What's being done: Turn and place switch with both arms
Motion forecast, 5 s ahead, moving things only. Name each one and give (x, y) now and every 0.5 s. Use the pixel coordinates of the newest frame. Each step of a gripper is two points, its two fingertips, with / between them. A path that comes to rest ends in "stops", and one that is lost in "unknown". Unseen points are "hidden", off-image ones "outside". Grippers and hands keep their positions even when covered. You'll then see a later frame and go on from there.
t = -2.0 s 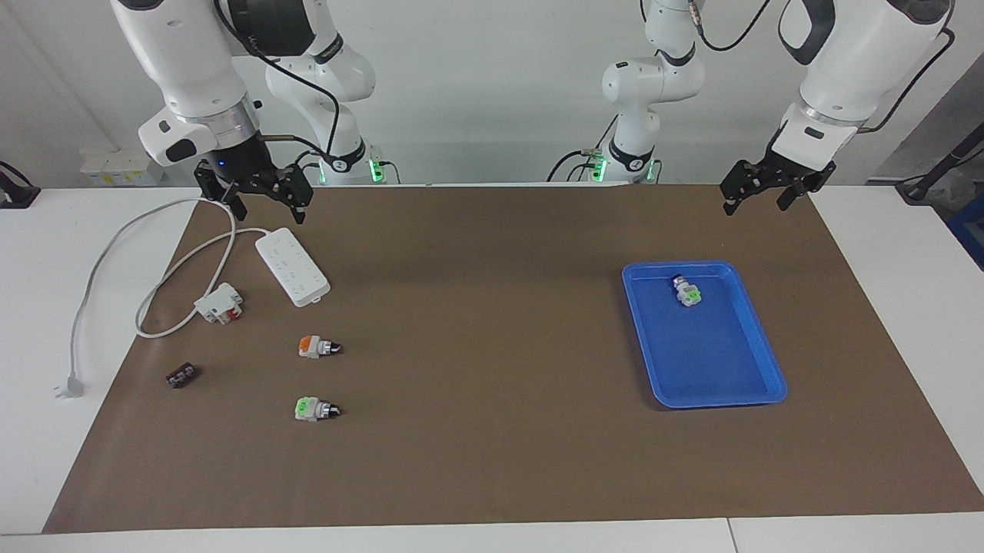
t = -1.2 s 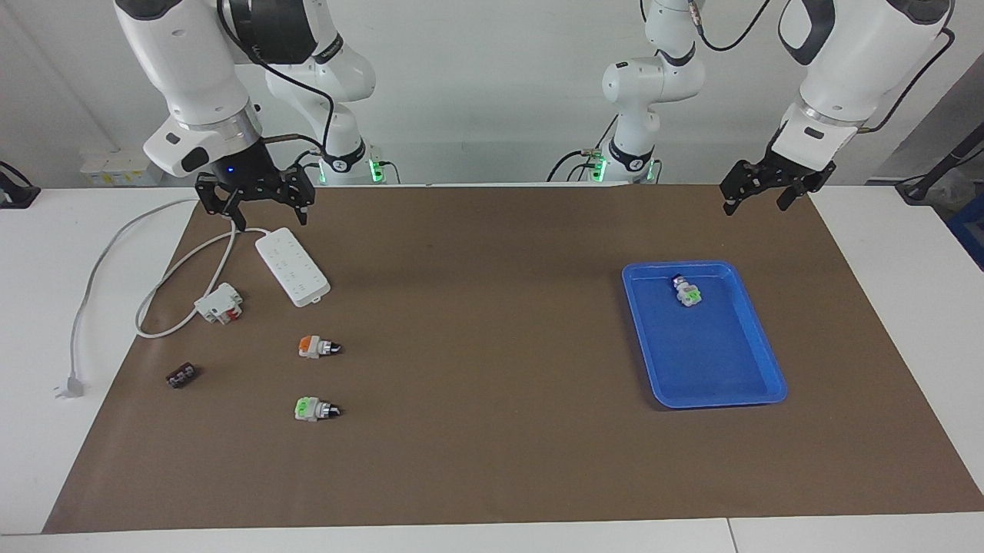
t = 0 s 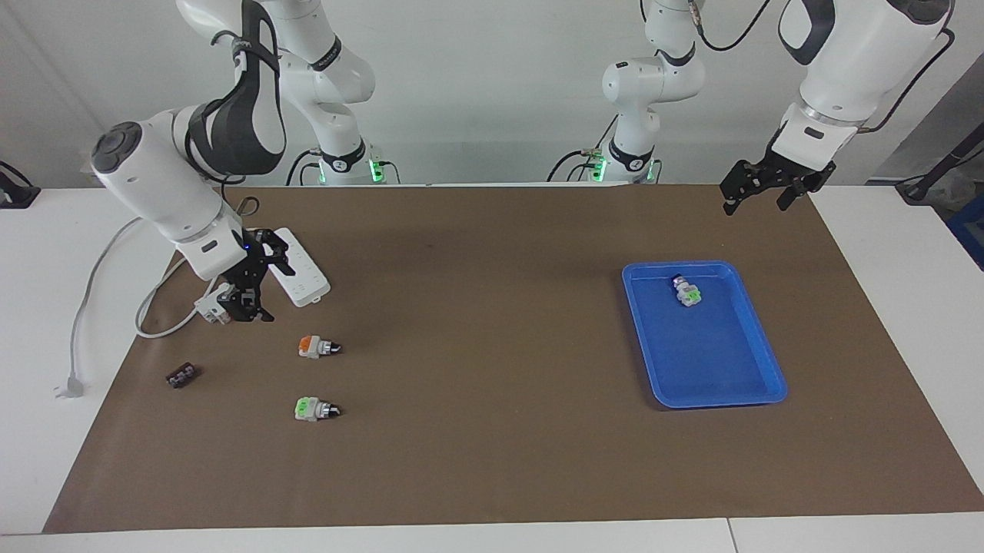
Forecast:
small switch with orange end: (318, 347) (318, 347) (318, 347) (318, 347) (318, 347) (329, 342) (343, 336) (397, 309) (459, 278) (508, 252) (528, 240)
robot's left gripper: (731, 211)/(781, 206) (730, 211)/(780, 206) (730, 211)/(780, 206) (729, 214)/(779, 209) (729, 214)/(779, 209) (729, 214)/(779, 210) (729, 215)/(779, 210) (718, 215)/(766, 212) (681, 218)/(718, 221) (634, 214)/(660, 222) (584, 216)/(601, 225)
robot's right gripper: (270, 318)/(290, 277) (280, 348)/(293, 307) (303, 367)/(310, 328) (310, 371)/(316, 334) (314, 370)/(319, 336) (316, 361)/(318, 344) (329, 357)/(332, 340) (391, 326)/(391, 309) (456, 298)/(455, 281) (508, 268)/(508, 252) (526, 255)/(526, 239)

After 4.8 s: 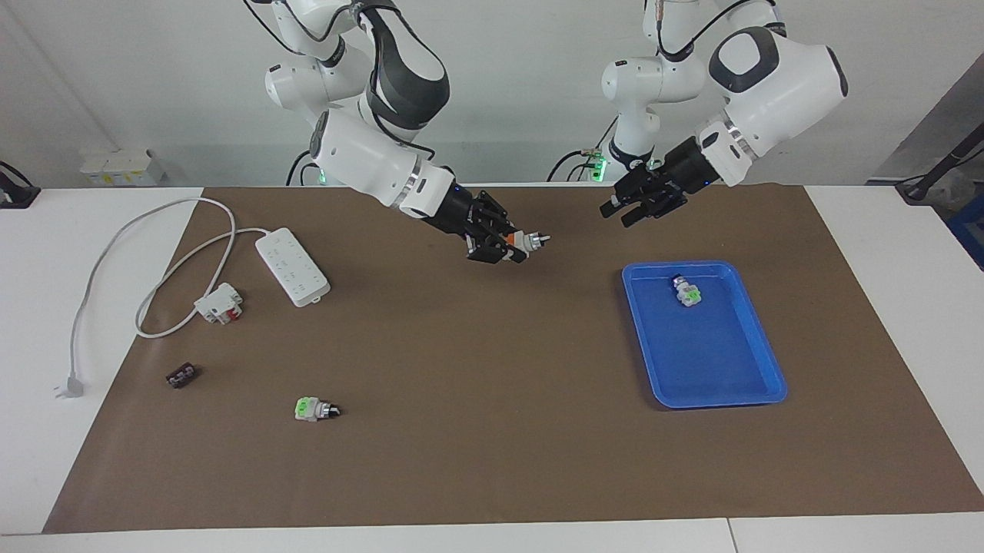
robot's left gripper: (603, 214)/(622, 223) (566, 216)/(580, 226) (544, 213)/(561, 227) (547, 232)/(564, 246) (547, 237)/(560, 249) (545, 241)/(555, 249) (544, 240)/(549, 245) (541, 232)/(551, 241) stops

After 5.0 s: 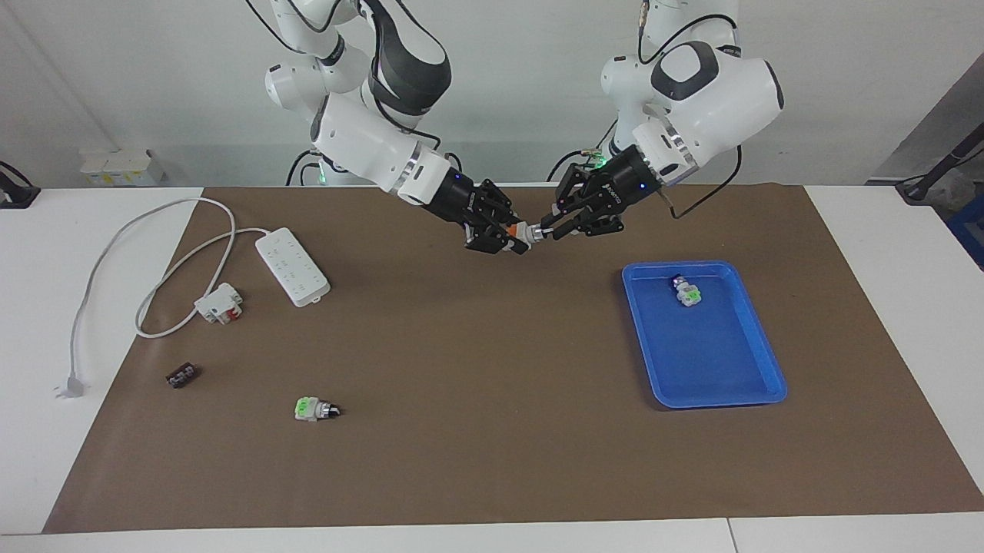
small switch with orange end: (527, 233) (524, 235) (523, 235) (521, 236) (519, 237) (518, 237) (517, 237) (517, 237) (531, 246) (556, 261) (624, 277)
robot's left gripper: (544, 226)/(554, 236) (543, 230)/(551, 239) (542, 231)/(549, 238) (540, 232)/(544, 236) (539, 233)/(543, 236) (539, 232)/(542, 235) (537, 233)/(540, 234) (537, 233)/(540, 234) (528, 230)/(531, 231) (546, 243)/(550, 243) (645, 271)/(649, 271)
robot's right gripper: (526, 250)/(528, 233) (523, 252)/(525, 235) (522, 253)/(524, 236) (518, 253)/(521, 236) (518, 253)/(520, 236) (516, 253)/(519, 236) (515, 252)/(518, 236) (515, 252)/(517, 236) (515, 253)/(520, 220) (512, 252)/(518, 215) (485, 265)/(490, 232)

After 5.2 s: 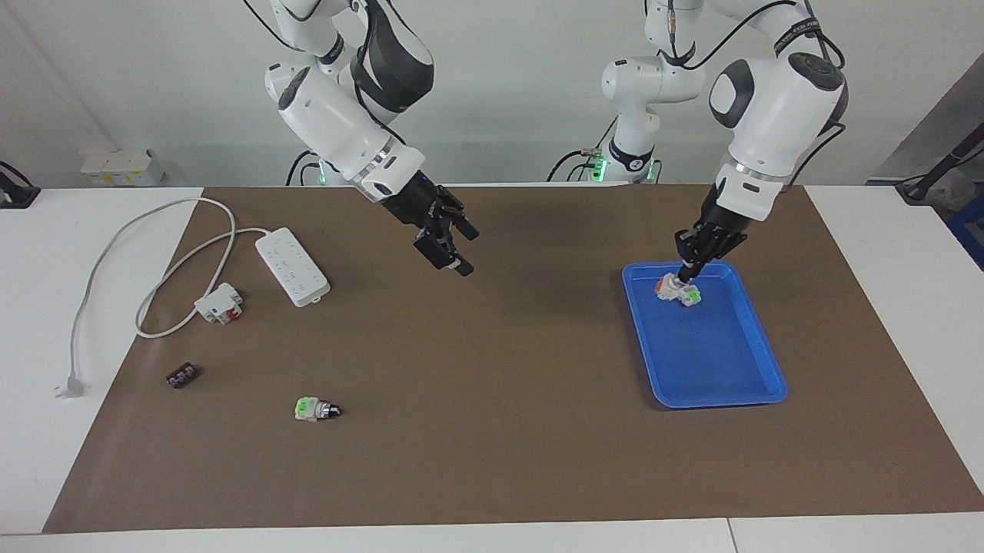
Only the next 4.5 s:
small switch with orange end: (670, 286) (711, 287) (686, 310) stops
robot's left gripper: (686, 275)/(691, 275) (726, 280)/(731, 279) (712, 280)/(748, 278) (721, 261)/(762, 259) (734, 211)/(778, 208) (729, 203)/(781, 201) stops
robot's right gripper: (470, 272)/(475, 240) (396, 283)/(410, 251) (286, 302)/(328, 268) (256, 294)/(315, 270) (233, 266)/(291, 261) (219, 218)/(278, 223) (220, 204)/(276, 210) (230, 211)/(286, 216) (234, 218)/(290, 222) (236, 216)/(291, 221)

